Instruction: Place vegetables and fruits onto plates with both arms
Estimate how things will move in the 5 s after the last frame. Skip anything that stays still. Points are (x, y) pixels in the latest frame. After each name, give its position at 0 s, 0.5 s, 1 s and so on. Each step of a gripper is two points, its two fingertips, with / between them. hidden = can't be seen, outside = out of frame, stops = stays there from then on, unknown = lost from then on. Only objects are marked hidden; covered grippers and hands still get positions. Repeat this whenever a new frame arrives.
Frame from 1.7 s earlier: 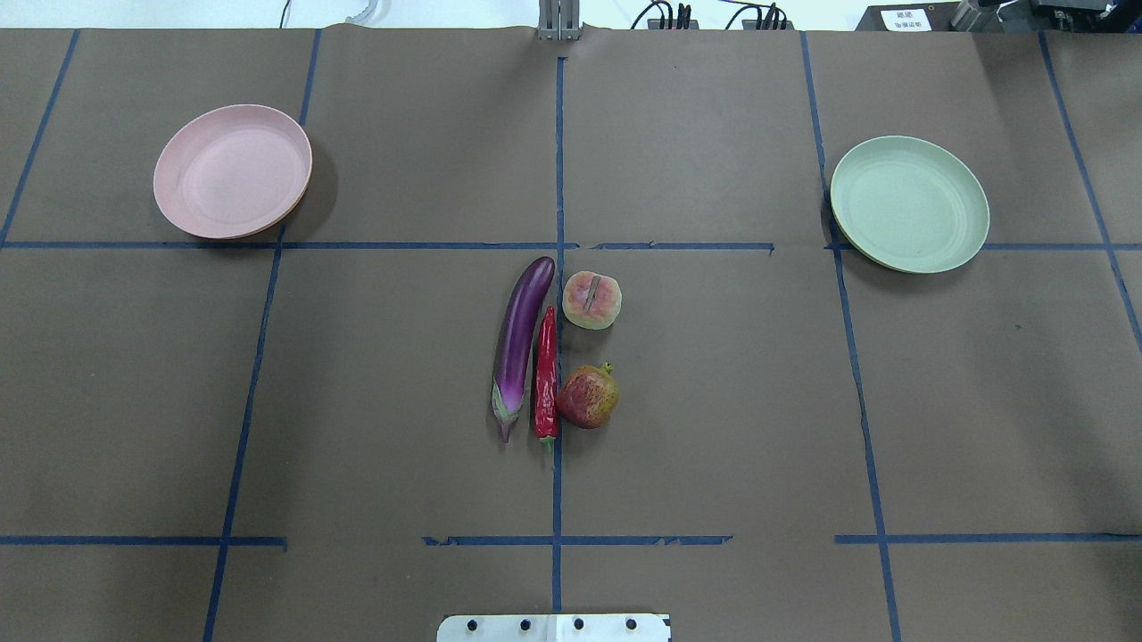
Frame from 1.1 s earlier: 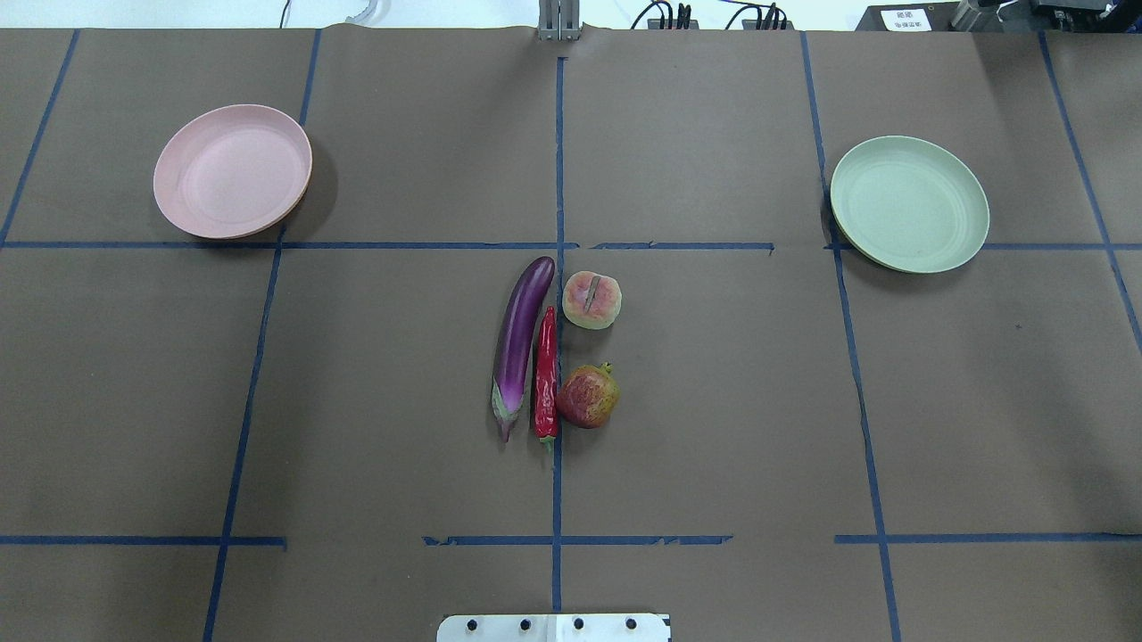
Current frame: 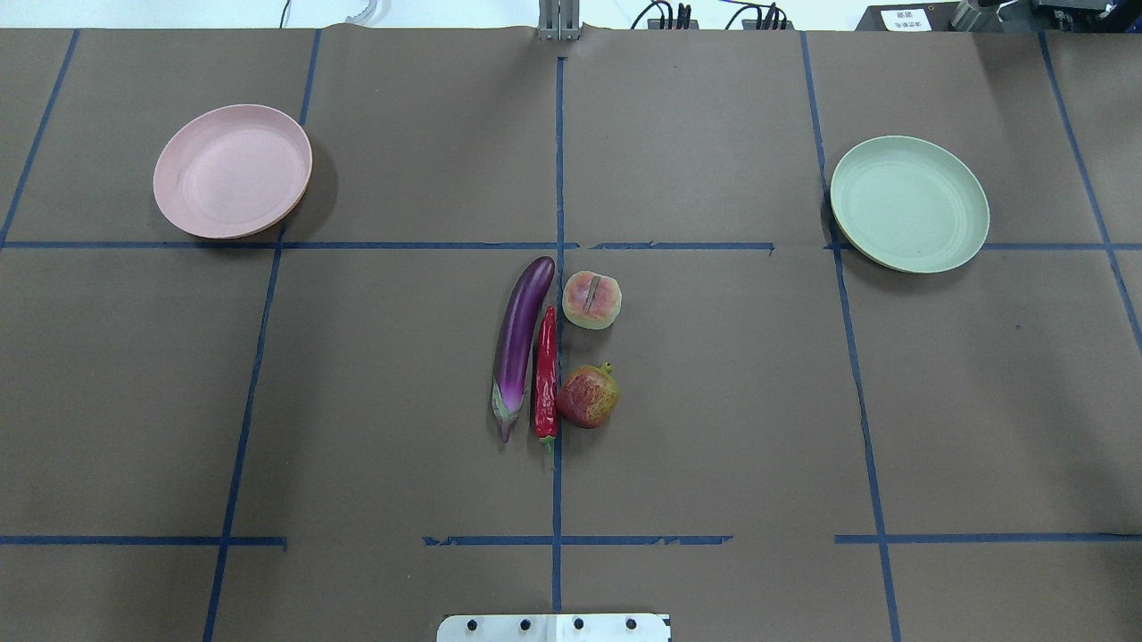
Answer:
red pomegranate: (587, 396) (587, 396) (587, 396) (587, 396) (587, 396) (586, 396) (596, 392) (662, 361) (774, 304) (848, 270) (921, 235)
robot's left gripper: outside outside outside outside outside outside outside outside (55, 294)/(111, 305) (303, 319)/(362, 330) (464, 372)/(522, 388)
robot's right gripper: outside outside (927, 271)/(997, 283) (696, 334)/(764, 358) (572, 359)/(631, 395) (564, 369)/(621, 406) (564, 381)/(615, 413) (642, 342)/(692, 370) (820, 243)/(877, 255) (920, 179)/(976, 182) (908, 171)/(972, 173)

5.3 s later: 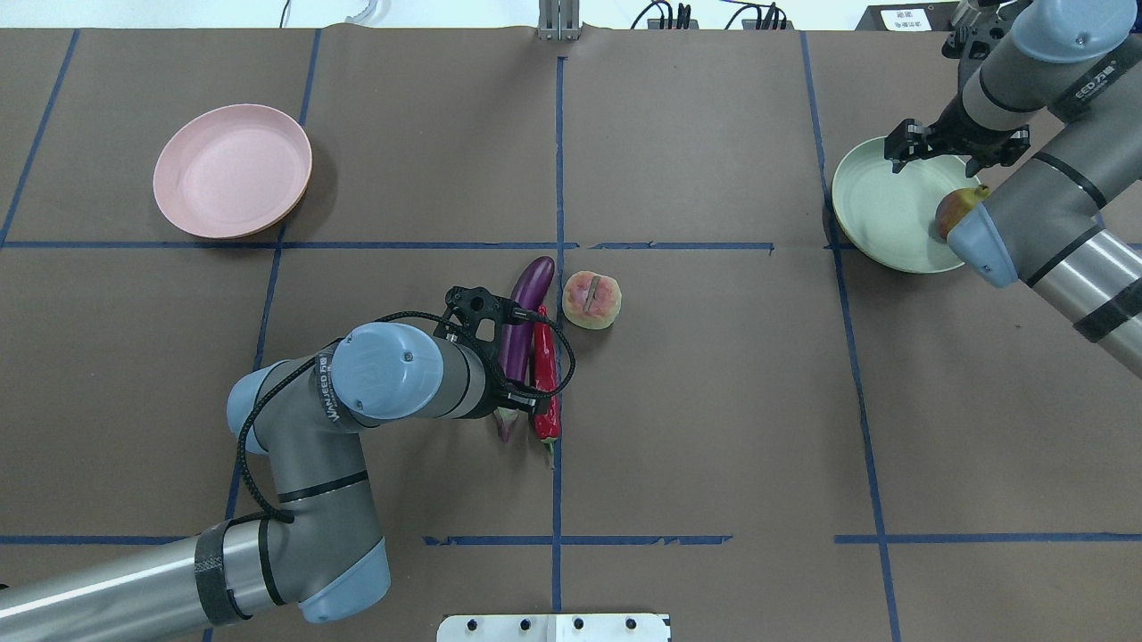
purple eggplant: (519, 344) (501, 331) (471, 253) (309, 177) (217, 167) (194, 168) stops
pink-green peach: (591, 300) (591, 300) (591, 300) (591, 300) (591, 300) (591, 300) (583, 296) (590, 288) (734, 192) (826, 157) (889, 151)
red pomegranate: (964, 216) (939, 239) (930, 241) hidden (930, 241) stops
robot's left gripper: (487, 385)/(539, 400) (496, 379)/(521, 386) (459, 304)/(484, 307) (289, 223)/(311, 219) (198, 211)/(232, 202) (190, 206)/(254, 189) (195, 199)/(260, 182) (205, 197)/(270, 177) (365, 261)/(427, 240) (500, 371)/(567, 359) (527, 394)/(593, 397)
robot's right gripper: (898, 168)/(965, 171) (892, 164)/(960, 167) (847, 170)/(914, 180) (689, 247)/(752, 275) (603, 284)/(663, 319) (569, 265)/(620, 306) (557, 280)/(607, 320) (565, 277)/(608, 311) (696, 182)/(744, 209) (831, 147)/(884, 162) (875, 149)/(931, 160)

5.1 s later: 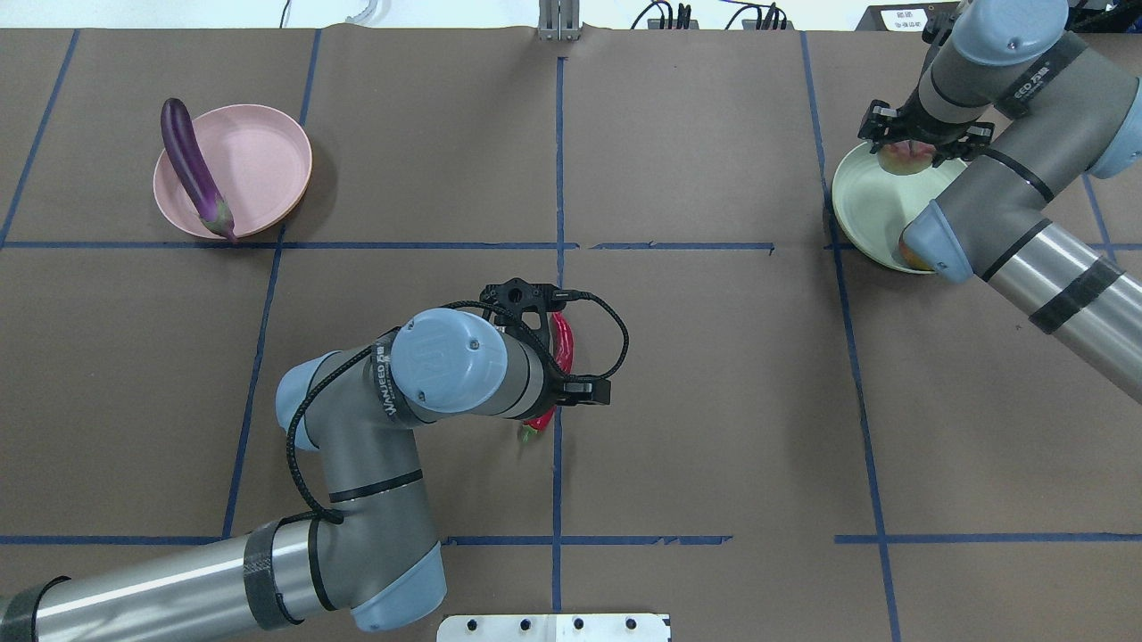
red chili pepper: (551, 376) (552, 374) (544, 357) (465, 282) (296, 183) (246, 160) stops
pink-green peach: (906, 150) (883, 162) (883, 160) (897, 153) stops
robot's left gripper: (524, 388)/(589, 396) (526, 386)/(569, 399) (535, 370)/(550, 374) (386, 242)/(402, 240) (254, 171)/(269, 168) (223, 151)/(267, 146) (106, 132)/(172, 142) outside outside outside outside
robot's right gripper: (877, 150)/(937, 162) (872, 147)/(937, 160) (863, 144)/(929, 159) (866, 168)/(933, 185) (885, 185)/(953, 203) (900, 193)/(970, 211) (1039, 200)/(1113, 207) outside outside outside outside

